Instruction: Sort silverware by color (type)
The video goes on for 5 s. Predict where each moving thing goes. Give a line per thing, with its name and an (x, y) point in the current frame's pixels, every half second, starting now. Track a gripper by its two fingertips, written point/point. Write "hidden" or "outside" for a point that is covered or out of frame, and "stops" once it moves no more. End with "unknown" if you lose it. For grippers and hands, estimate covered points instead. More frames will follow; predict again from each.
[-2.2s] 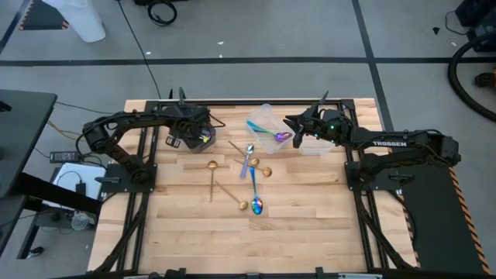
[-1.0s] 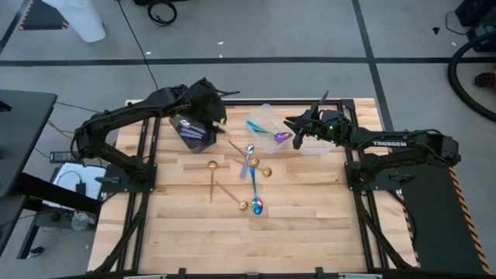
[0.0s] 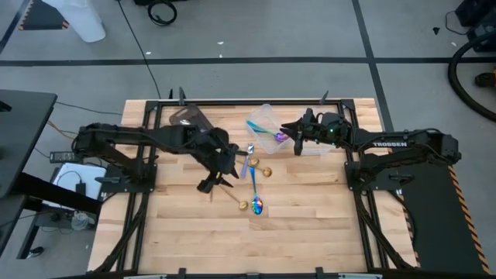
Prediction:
robot's left gripper: (238, 178)/(233, 186) (236, 181)/(231, 189) (224, 176)/(219, 184) (223, 181)/(217, 189) (220, 176)/(214, 184) (219, 168)/(214, 176) (215, 163)/(211, 171) (218, 159)/(215, 168) (218, 147)/(216, 155) stops
robot's right gripper: (280, 128)/(281, 125) (279, 129)/(280, 126) (278, 133)/(279, 129) (275, 132)/(277, 128) (259, 141)/(260, 137) (250, 146)/(251, 142) (245, 150)/(246, 146) (239, 152)/(241, 148) (241, 159)/(243, 154) (247, 172)/(250, 165) (251, 183)/(255, 176)

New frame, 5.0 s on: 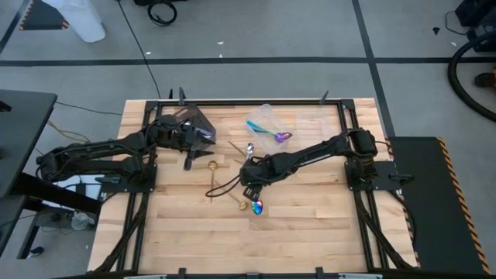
iridescent blue spoon: (255, 192) (255, 192) (255, 192) (256, 192) (256, 192) (257, 185) (255, 170) (253, 152) (251, 133) (257, 123) (259, 119)
robot's right gripper: (251, 183)/(255, 176) (250, 186)/(254, 180) (253, 195)/(257, 189) (257, 196)/(260, 193) (258, 195)/(259, 194) (257, 191)/(257, 190) (256, 169)/(257, 168) (252, 155)/(253, 154) (252, 136)/(253, 135) (259, 124)/(259, 123) (262, 121)/(263, 120)

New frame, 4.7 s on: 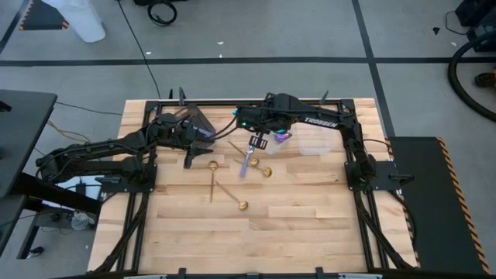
iridescent blue spoon: (258, 121) (260, 118) (260, 117) (261, 117) (263, 119) (264, 121) (265, 124) (266, 126) stops
robot's right gripper: (261, 122)/(261, 121) (263, 120)/(263, 118) (262, 118)/(263, 117) (264, 120)/(265, 119) (266, 121)/(267, 120) (268, 124)/(268, 123) (270, 128)/(270, 127) (270, 132)/(270, 131) (268, 135)/(269, 134) (267, 138)/(269, 135) (269, 140)/(272, 134)

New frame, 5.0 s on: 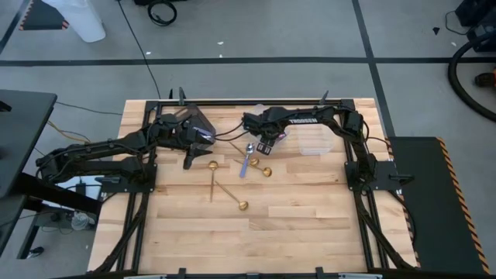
robot's left gripper: (213, 144)/(213, 152) (213, 144)/(213, 152) (215, 139)/(215, 148) (215, 139)/(215, 147) (215, 139)/(215, 147) (215, 141)/(214, 149) (215, 140)/(214, 148) (213, 143)/(213, 151) (218, 146)/(218, 154) (230, 153)/(232, 160) (240, 162)/(242, 168)
robot's right gripper: (269, 140)/(272, 134) (265, 134)/(270, 126) (257, 132)/(262, 123) (249, 142)/(256, 134) (248, 147)/(255, 139) (247, 157)/(252, 147) (245, 167)/(246, 156) (244, 172)/(242, 162) (256, 167)/(256, 157) (276, 141)/(277, 133) (283, 112)/(289, 105)

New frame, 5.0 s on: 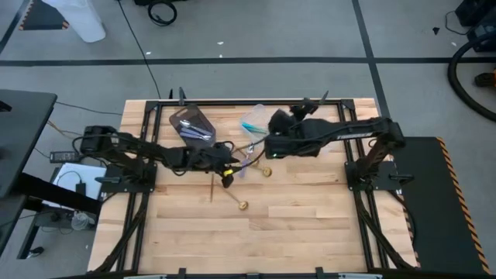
silver spoon with lavender handle: (246, 160) (246, 160) (245, 160) (243, 159) (242, 158) (242, 158) (241, 156) (234, 150) (224, 144) (207, 136) hidden
robot's left gripper: (240, 162)/(242, 168) (244, 171)/(248, 177) (243, 169)/(247, 174) (243, 161)/(246, 168) (235, 150)/(239, 156) (236, 153)/(240, 159) (237, 156)/(238, 157) (237, 152)/(238, 154) (227, 143)/(228, 145) (205, 133)/(205, 135) (189, 130)/(189, 132)
robot's right gripper: (283, 112)/(289, 105) (298, 99)/(306, 94) (302, 98)/(310, 94) stops

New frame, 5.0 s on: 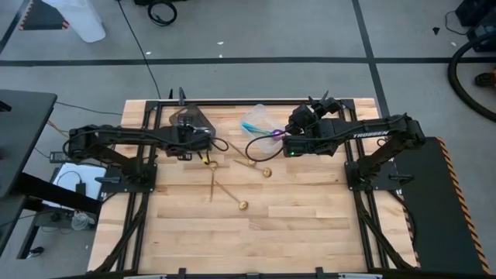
robot's left gripper: (189, 130)/(189, 132) (189, 127)/(188, 129) (191, 127)/(190, 128) (195, 129)/(195, 131) (195, 129)/(194, 131) (197, 128)/(196, 130) (197, 134)/(197, 136) (197, 132)/(196, 136) (195, 128)/(194, 136) (193, 125)/(192, 132) (199, 120)/(201, 127)

